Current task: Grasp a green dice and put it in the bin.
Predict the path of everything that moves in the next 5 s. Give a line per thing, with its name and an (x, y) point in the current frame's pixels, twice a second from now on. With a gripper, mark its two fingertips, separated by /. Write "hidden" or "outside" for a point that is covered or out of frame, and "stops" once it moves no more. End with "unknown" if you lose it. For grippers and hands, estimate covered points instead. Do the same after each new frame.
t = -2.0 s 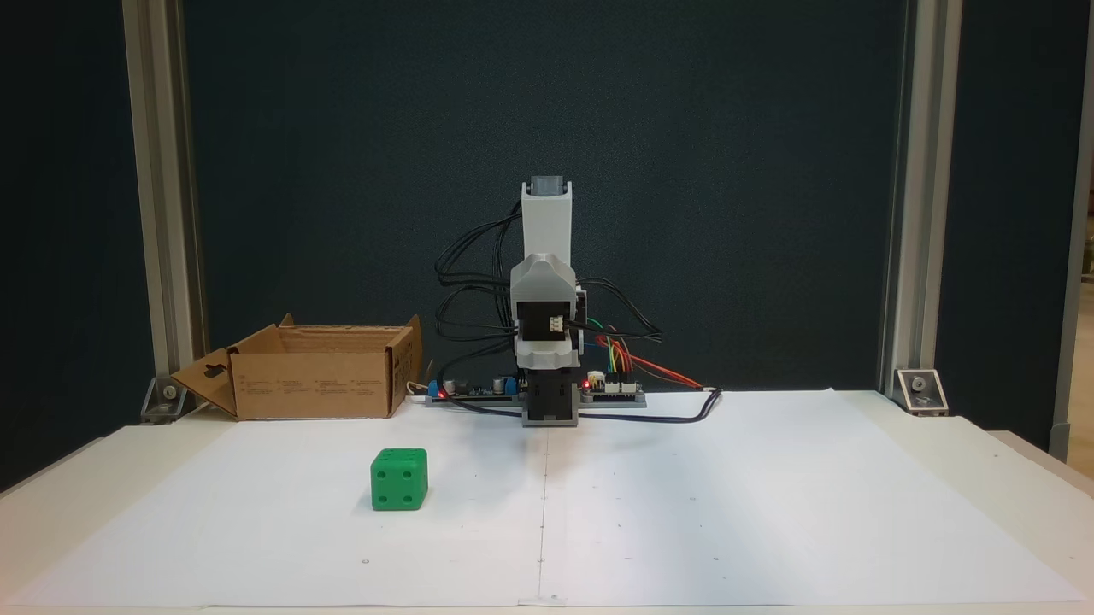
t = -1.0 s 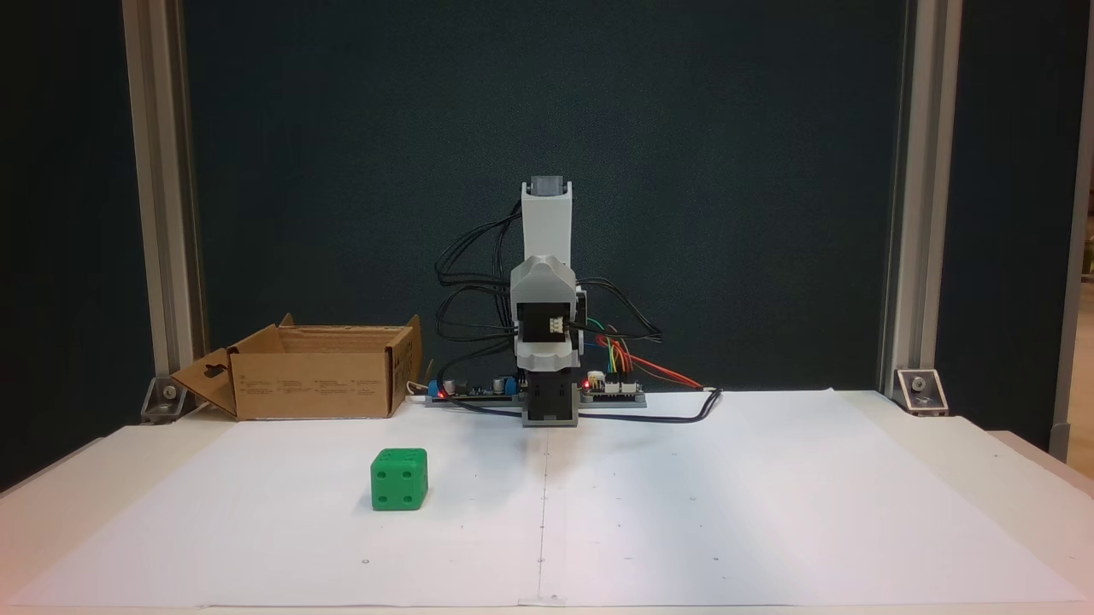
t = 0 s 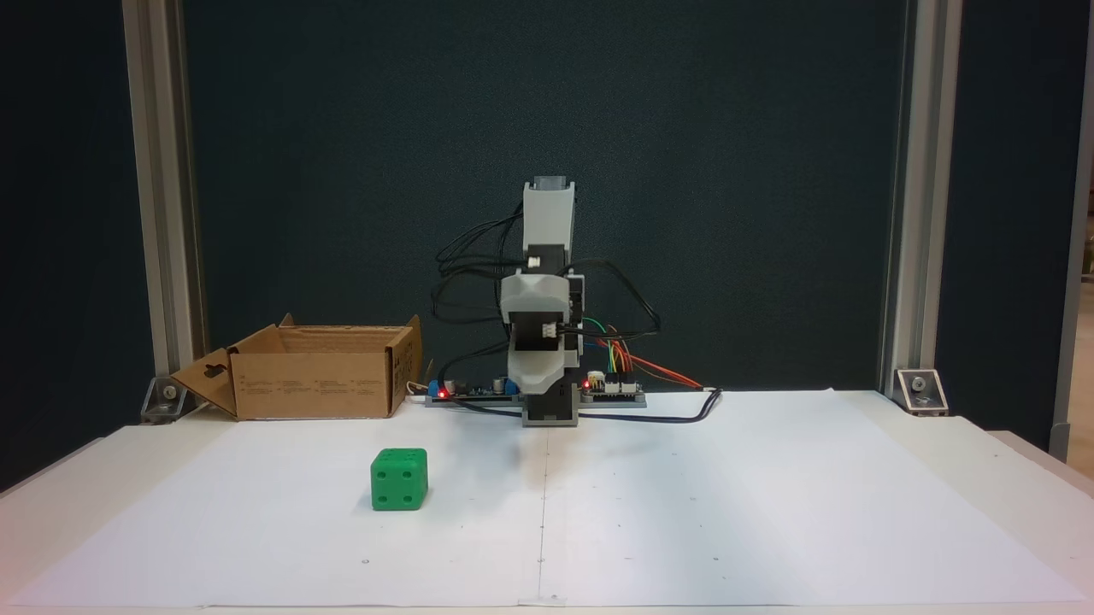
gripper: (533, 279)/(538, 352) (440, 267)/(469, 326) (425, 301)/(471, 317) (401, 316)/(443, 318) (394, 347)/(428, 340) (393, 379)/(422, 367) (386, 393)/(414, 382) (390, 408)/(415, 395) (401, 419)/(420, 403) (393, 430)/(414, 413) (391, 445)/(412, 426)

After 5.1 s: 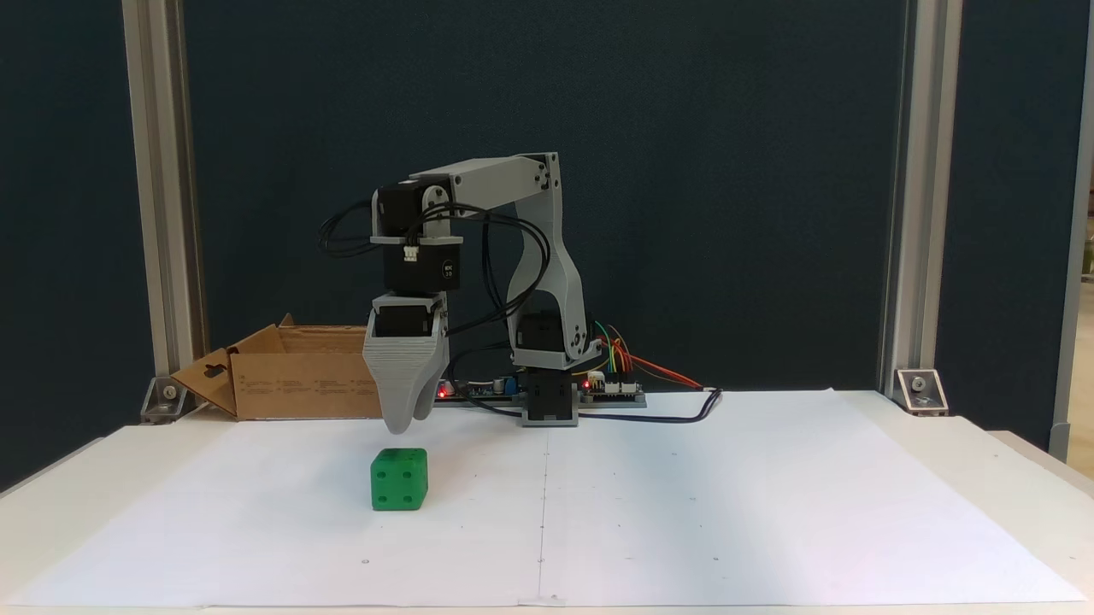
green dice: (398, 478) (398, 478) (398, 478) (398, 478) (398, 478) (398, 478) (399, 477) (401, 475) (404, 369) (376, 259) (326, 255)
gripper: (390, 446)/(411, 428) (389, 457)/(411, 438) (386, 474)/(408, 453) (381, 487)/(404, 465) (383, 504)/(405, 479) (374, 522)/(396, 497) (373, 524)/(395, 500) (384, 518)/(396, 505) (402, 391)/(419, 385) (301, 234)/(333, 251) (279, 277)/(306, 287)

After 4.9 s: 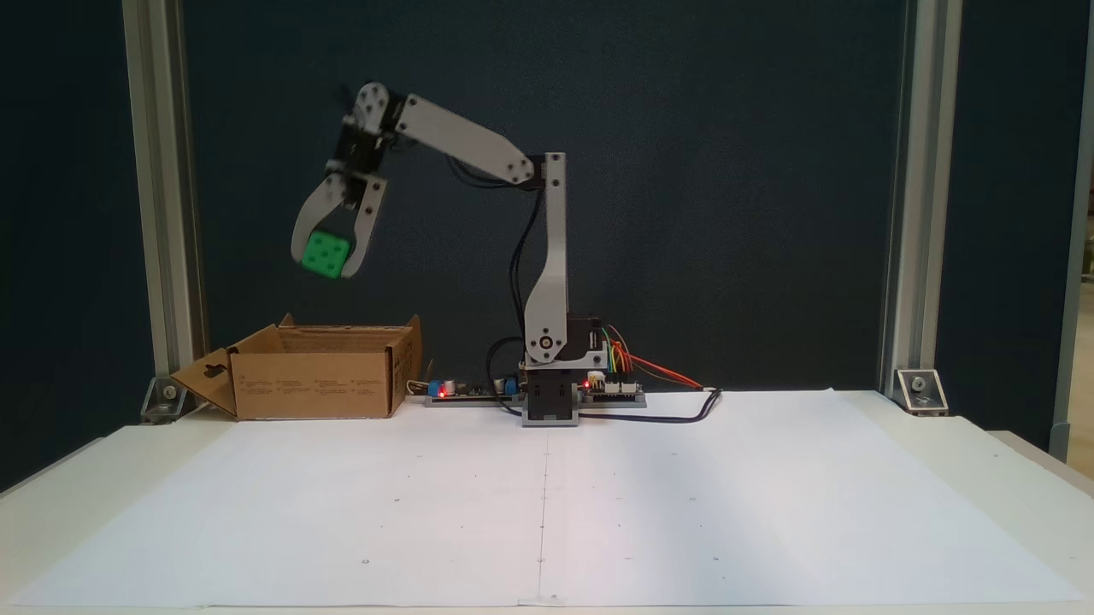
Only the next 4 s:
gripper: (284, 255)/(311, 267) (290, 320)/(316, 326) (252, 284)/(308, 302) (208, 175)/(276, 234) (503, 251)/(515, 312) (550, 319)/(552, 381) (538, 269)/(541, 344) (549, 231)/(552, 304) (549, 234)/(552, 306)

